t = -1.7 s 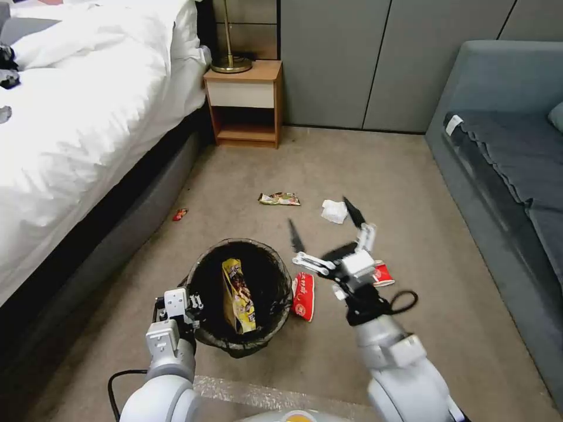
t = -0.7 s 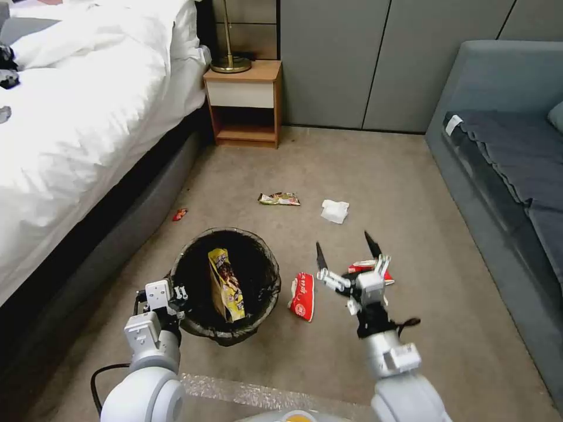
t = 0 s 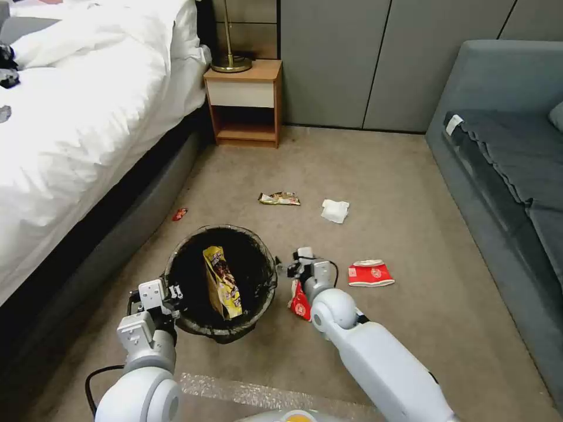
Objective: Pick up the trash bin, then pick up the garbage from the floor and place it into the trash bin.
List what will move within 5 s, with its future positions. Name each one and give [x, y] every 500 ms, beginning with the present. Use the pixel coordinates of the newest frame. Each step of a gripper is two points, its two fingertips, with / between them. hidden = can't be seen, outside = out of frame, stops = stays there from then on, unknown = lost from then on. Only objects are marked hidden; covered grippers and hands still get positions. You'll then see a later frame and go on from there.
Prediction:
black lined trash bin: [222, 282] [222, 286] [222, 287] [222, 285] [223, 282] [223, 283] [231, 292] [238, 297] [240, 296] [242, 293] [244, 292]
red and white paper wrapper: [302, 296] [302, 296] [302, 300] [305, 309] [312, 315] [314, 299] [291, 240] [261, 222] [240, 269] [247, 294] [238, 301]
yellow snack bag: [223, 283] [223, 286] [222, 287] [222, 285] [224, 282] [223, 283] [231, 292] [238, 297] [240, 296] [241, 293] [241, 291]
robot's left gripper: [171, 275]/[171, 275] [175, 279]/[175, 279] [169, 280]/[170, 280] [171, 276]/[172, 276] [172, 274]/[172, 274] [172, 273]/[172, 273] [177, 278]/[178, 278] [193, 286]/[193, 286] [194, 283]/[194, 283] stops
robot's right gripper: [305, 254]/[276, 258] [303, 271]/[277, 277] [304, 277]/[279, 283] [306, 296]/[295, 299] [311, 301]/[310, 301] [313, 290]/[312, 290] [307, 208]/[307, 208] [249, 200]/[249, 200] [234, 254]/[234, 255] [245, 280]/[245, 280] [251, 272]/[233, 285]

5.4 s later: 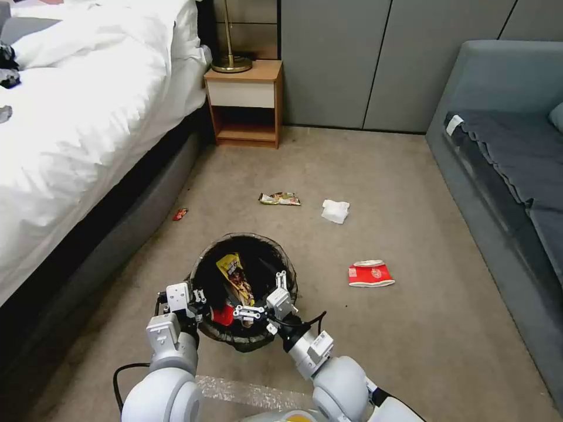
flattened red paper cup: [370, 273] [370, 273] [370, 273] [370, 273] [370, 273] [370, 273] [374, 288] [378, 305] [380, 314] [383, 323] [384, 325]
crumpled white tissue: [334, 211] [334, 211] [334, 211] [334, 211] [334, 211] [334, 211] [336, 220] [338, 230] [339, 236] [340, 242] [340, 244]
robot's right gripper: [258, 261]/[225, 286] [288, 209]/[240, 235] [356, 245]/[308, 256] [364, 255]/[316, 263] [367, 254]/[320, 259] [368, 251]/[321, 256] [366, 252]/[319, 258] [366, 251]/[319, 257] [365, 244]/[317, 252] [377, 233]/[329, 240] [426, 243]/[382, 237]

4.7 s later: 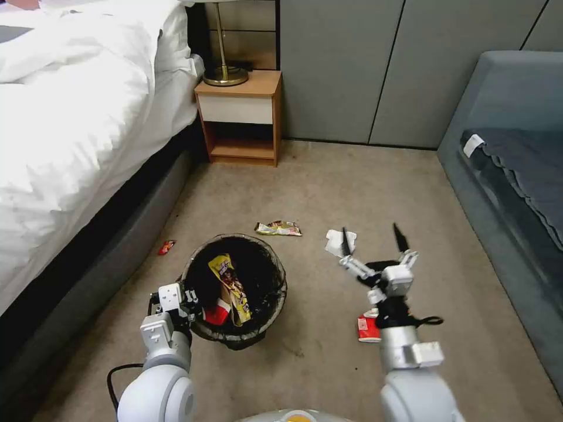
flattened red paper cup: [384, 325] [384, 325] [384, 325] [384, 325] [384, 325] [383, 325] [381, 325] [379, 324] [380, 324] [382, 306] [387, 243]
robot's right gripper: [397, 224]/[348, 228] [432, 252]/[388, 248] [433, 267]/[404, 290] [407, 298]/[394, 331] [390, 302]/[378, 334] [393, 302]/[378, 329] [385, 298]/[369, 322] [374, 308]/[366, 321] [375, 315]/[375, 315] [380, 295]/[380, 295] [396, 222]/[396, 223]

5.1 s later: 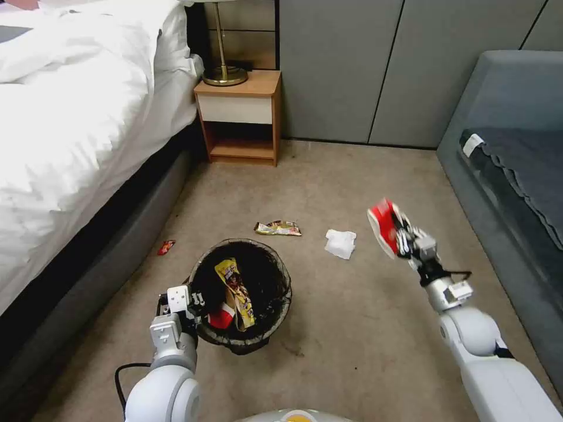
black lined trash bin: [240, 295] [245, 299] [253, 302] [261, 304] [266, 304] [264, 299] [253, 297] [243, 294] stops
red and white paper wrapper: [223, 313] [226, 316] [233, 319] [240, 321] [245, 321] [243, 318] [233, 315] [224, 313] stops
flattened red paper cup: [388, 229] [277, 261] [268, 275] [258, 288] [249, 302] [241, 312] [230, 309] [220, 307] stops
crumpled white tissue: [340, 244] [340, 244] [340, 244] [340, 244] [340, 244] [340, 244] [340, 244] [340, 244] [340, 244] [342, 251] [345, 273]
yellow snack bag: [235, 294] [239, 298] [247, 300] [256, 302] [260, 301] [258, 297] [249, 294] [240, 292] stops
robot's left gripper: [193, 283]/[193, 283] [198, 285]/[198, 285] [209, 290]/[209, 290] [217, 291]/[217, 291] [219, 286]/[220, 286] [218, 282]/[218, 282] [211, 286]/[211, 286] [196, 282]/[196, 282] [190, 278]/[190, 278] stops
robot's right gripper: [386, 201]/[386, 201] [285, 239]/[285, 239] [258, 266]/[257, 266] [254, 267]/[254, 267] [264, 274]/[252, 287] [277, 269]/[249, 301] [332, 202]/[285, 223] [408, 217]/[356, 223] [415, 233]/[365, 236] [415, 227]/[366, 230] [415, 224]/[366, 227]

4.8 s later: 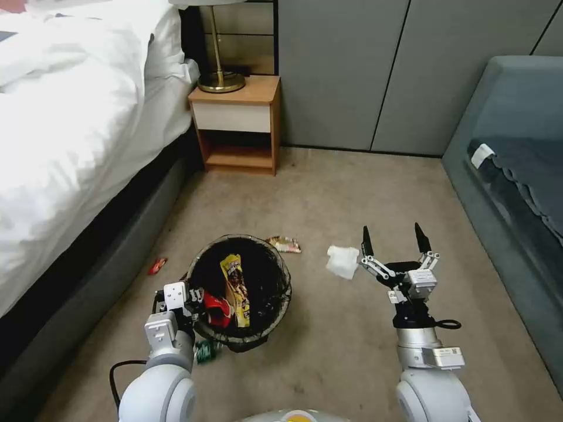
crumpled white tissue: [343, 261] [348, 290] [353, 319] [355, 324] [355, 324] [355, 324] [355, 324] [355, 324] [353, 315] [338, 278] [323, 241]
robot's left gripper: [191, 278]/[191, 278] [191, 278]/[191, 278] [191, 278]/[191, 278] [191, 278]/[191, 278] [193, 276]/[193, 276] [198, 275]/[199, 275] [200, 276]/[200, 276] stops
robot's right gripper: [415, 225]/[366, 228] [412, 222]/[363, 226] [409, 214]/[360, 219] [391, 225]/[348, 228] [382, 268]/[345, 272] [386, 309]/[354, 316] [381, 318]/[351, 325] [370, 316]/[345, 322] [361, 316]/[353, 317] [359, 311]/[359, 311] [349, 249]/[349, 249]

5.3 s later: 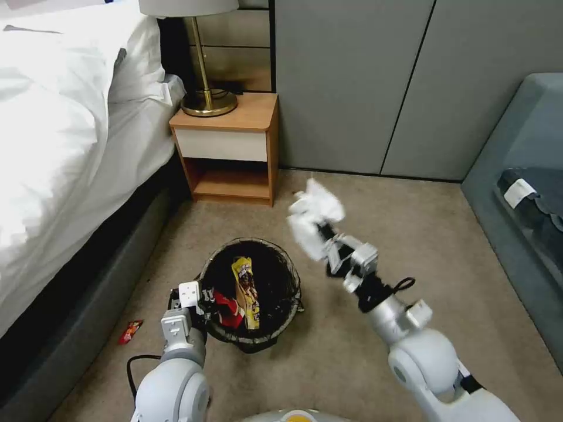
black lined trash bin: [251, 294] [254, 296] [259, 298] [263, 298] [264, 296] [261, 295] [253, 293] [245, 290] stops
flattened red paper cup: [226, 305] [230, 307] [235, 309] [237, 308] [238, 306] [235, 305] [228, 303] [221, 301] stops
crumpled white tissue: [314, 219] [275, 264] [260, 276] [256, 291] [260, 308] [258, 307] [251, 306] [244, 304] stops
yellow snack bag: [246, 293] [251, 295] [255, 298] [257, 296] [258, 295] [255, 295] [248, 293] [241, 291] stops
robot's left gripper: [204, 279]/[204, 279] [209, 281]/[209, 281] [214, 284]/[214, 284] [215, 282]/[215, 282] [217, 280]/[217, 280] [213, 284]/[213, 284] [206, 282]/[206, 281] [199, 278]/[199, 278] stops
robot's right gripper: [319, 216]/[319, 217] [270, 270]/[269, 270] [261, 275]/[261, 275] [260, 282]/[250, 292] [271, 282]/[243, 312] [299, 231]/[259, 261] [375, 213]/[325, 226] [375, 237]/[329, 248] [371, 233]/[326, 245] [368, 229]/[323, 241] [365, 227]/[322, 242]

